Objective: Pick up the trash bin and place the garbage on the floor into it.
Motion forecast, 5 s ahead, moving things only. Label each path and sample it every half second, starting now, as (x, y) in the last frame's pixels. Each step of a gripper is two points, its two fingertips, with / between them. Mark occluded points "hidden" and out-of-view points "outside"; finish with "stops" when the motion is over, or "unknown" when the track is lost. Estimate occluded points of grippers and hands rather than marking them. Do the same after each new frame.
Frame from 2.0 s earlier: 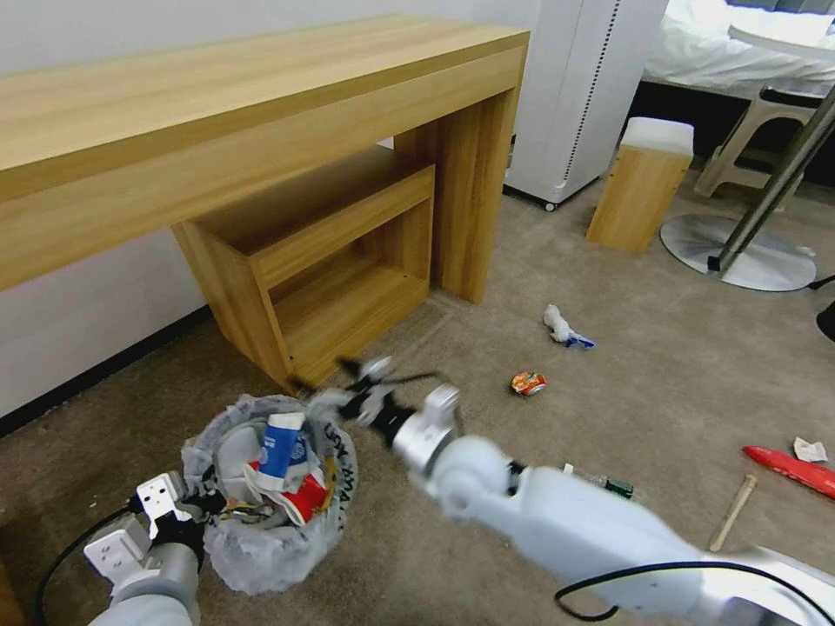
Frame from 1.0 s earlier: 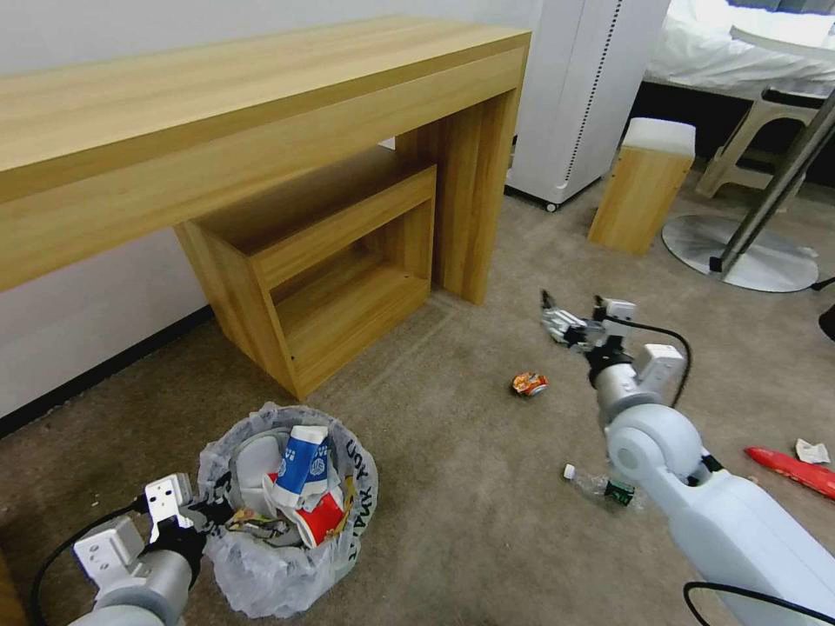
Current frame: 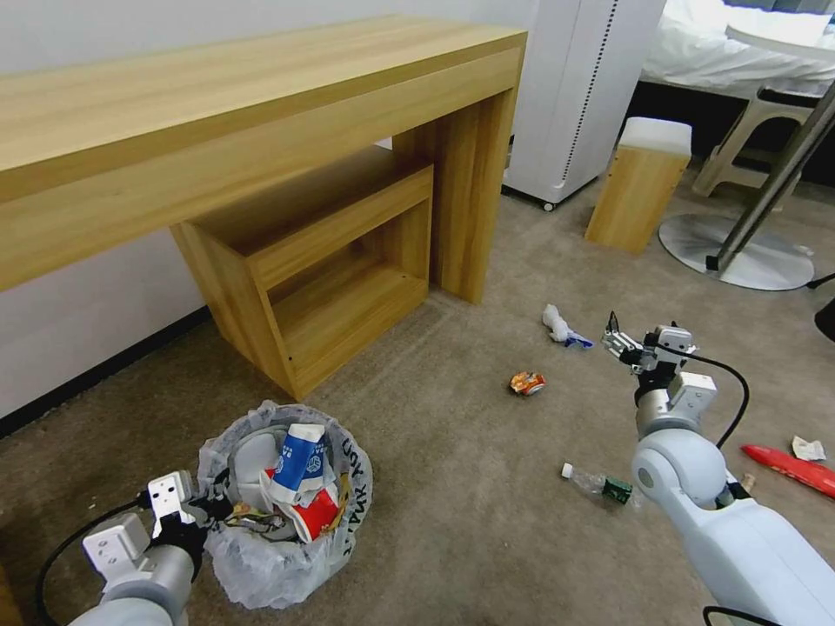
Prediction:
clear plastic bottle with green label: (603, 485) (578, 474) (553, 463) (529, 452) (505, 445) (500, 447) (503, 462) (507, 480) (509, 488) stops
crushed orange can: (527, 383) (501, 379) (475, 374) (449, 370) (423, 369) (416, 372) (417, 383) (418, 395) stops
robot's right gripper: (674, 324)/(613, 314) (670, 319)/(610, 309) (670, 316)/(610, 305) (667, 314)/(608, 303) (665, 314)/(606, 304) (664, 316)/(607, 306) (663, 317)/(605, 307) (606, 383)/(556, 371) (603, 441)/(552, 436) (567, 394)/(534, 430) (561, 440)/(539, 481)

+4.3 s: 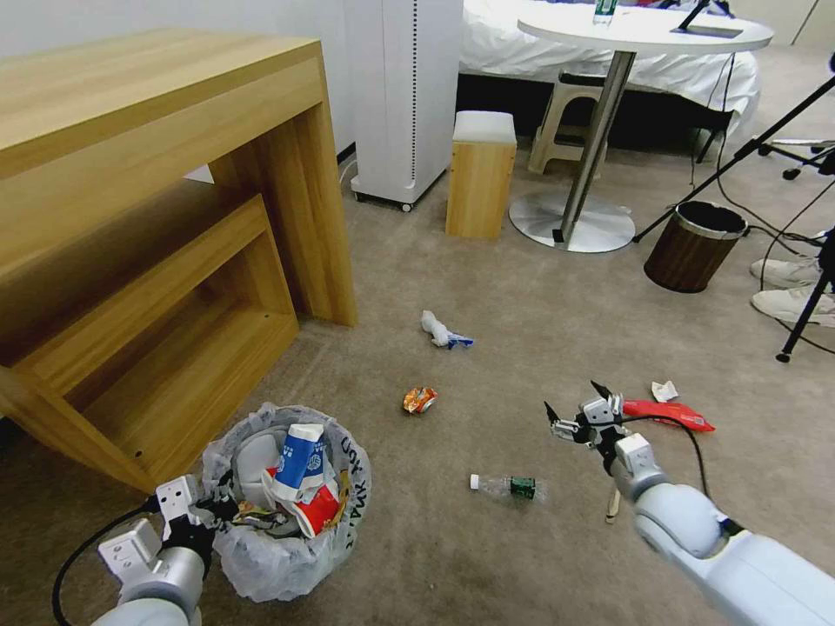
clear plastic bottle with green label: (509, 488) (509, 488) (509, 488) (508, 486) (507, 477) (505, 468) (411, 381) (342, 390) (301, 420) (298, 461) (295, 500)
robot's right gripper: (593, 385)/(545, 405) (560, 428)/(536, 469) (554, 448)/(531, 486) (534, 469)/(513, 506) (524, 478)/(513, 497) (512, 471)/(510, 474) (426, 376)/(425, 379) (348, 410)/(346, 414) (313, 432)/(312, 436) (319, 440)/(312, 455) (329, 412)/(307, 458)

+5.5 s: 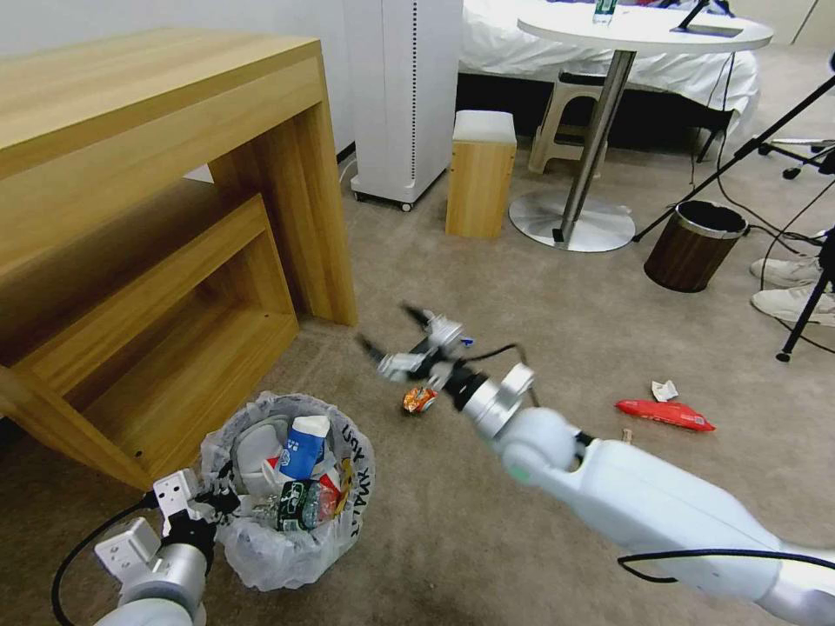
trash bin with white bag liner: (287, 490) (283, 490) (278, 486) (279, 490) (279, 493) (278, 493) (277, 493) (274, 494) (267, 495) (261, 497) (259, 497)
clear plastic bottle with green label: (288, 505) (283, 507) (280, 503) (280, 507) (280, 510) (280, 510) (279, 510) (276, 510) (270, 510) (265, 510) (263, 510)
crushed orange can: (419, 400) (419, 400) (419, 400) (419, 400) (419, 400) (420, 411) (421, 425) (421, 437) stops
robot's left gripper: (231, 466)/(231, 466) (225, 466)/(225, 466) (221, 462)/(221, 462) (222, 466)/(223, 466) (222, 467)/(222, 467) (221, 467)/(221, 467) (220, 467)/(221, 467) (217, 467)/(218, 467) (201, 473)/(202, 472) stops
robot's right gripper: (389, 319)/(347, 355) (538, 255)/(487, 262) (650, 291)/(590, 290) (677, 317)/(614, 311) (681, 325)/(618, 318) (674, 324)/(612, 319) (671, 326)/(609, 321) (665, 325)/(603, 320) (651, 325)/(591, 322) (642, 320)/(584, 317) (632, 321)/(574, 318)

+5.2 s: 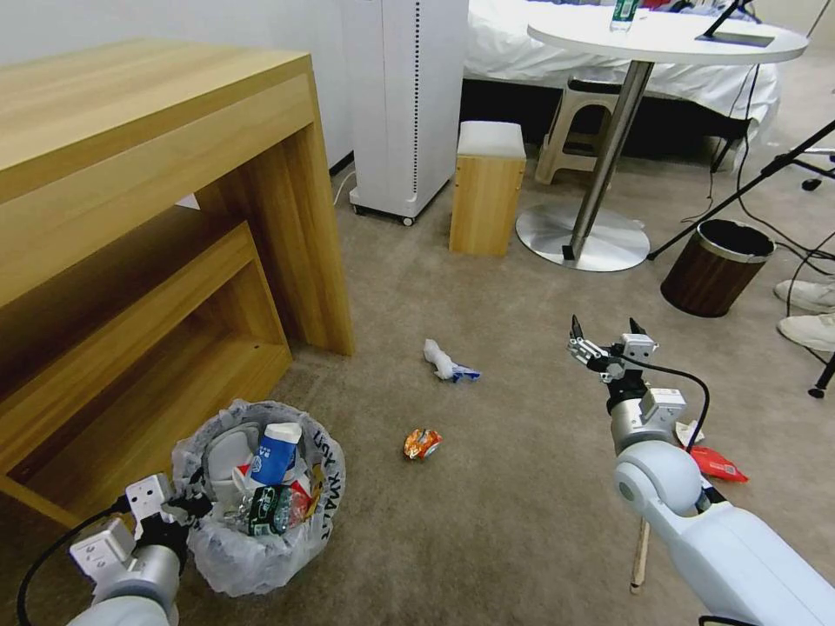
crushed orange can: (421, 443) (423, 455) (423, 455) (423, 455) (423, 455) (423, 455) (423, 455) (422, 452) (420, 445) (425, 365) (333, 361)
robot's right gripper: (632, 321)/(574, 318) (603, 341)/(553, 334) (514, 387)/(476, 375) (498, 422)/(459, 409) (449, 438)/(413, 422) (458, 456)/(422, 439) (451, 459)/(419, 445) (441, 456)/(425, 451) (440, 454)/(433, 452) (453, 352)/(445, 353) (349, 331)/(340, 334)

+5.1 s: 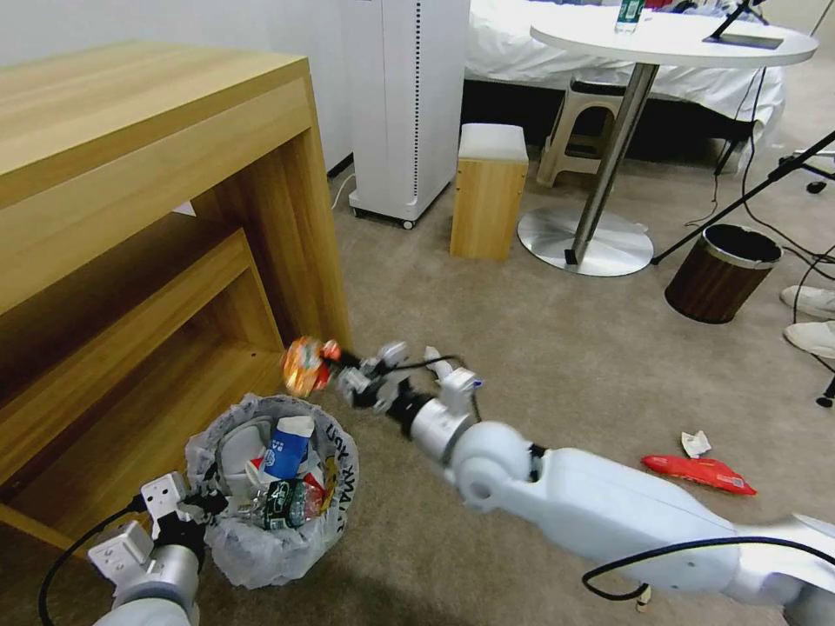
crushed orange can: (309, 365) (279, 409) (253, 449) (245, 468) (240, 471) stops
robot's right gripper: (330, 358)/(321, 362) (275, 426)/(264, 434) (282, 429)/(265, 439) (308, 392)/(260, 415) (410, 284)/(360, 285) (581, 282)/(531, 274) (631, 307)/(577, 297) (630, 313)/(576, 303) (624, 317)/(570, 307) stops

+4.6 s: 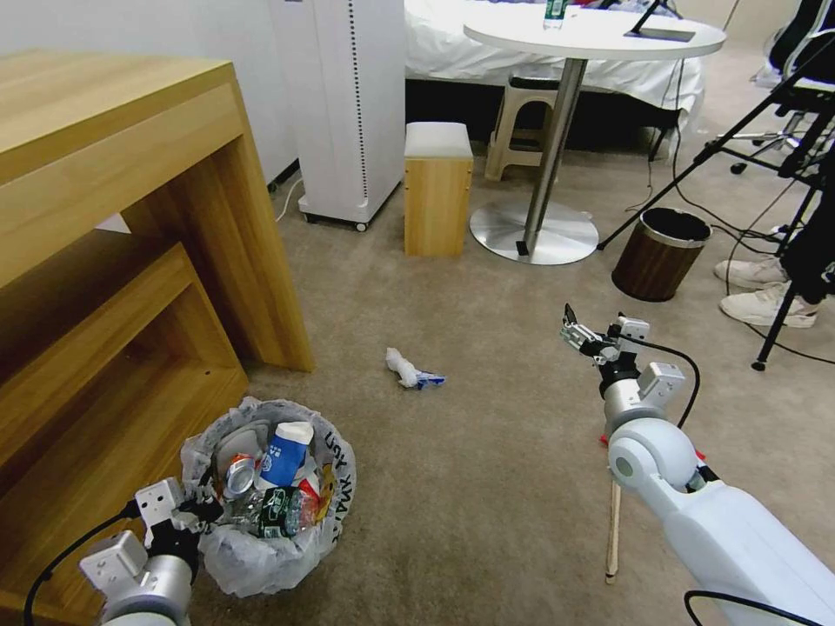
robot's right gripper: (621, 315)/(568, 306) (620, 314)/(567, 306) (619, 313)/(565, 305) (618, 316)/(564, 308) (619, 333)/(567, 324) (623, 334)/(570, 325) (569, 404)/(527, 386) (556, 515)/(509, 498) (613, 540)/(559, 531) (598, 517)/(548, 510) (592, 503)/(547, 499)

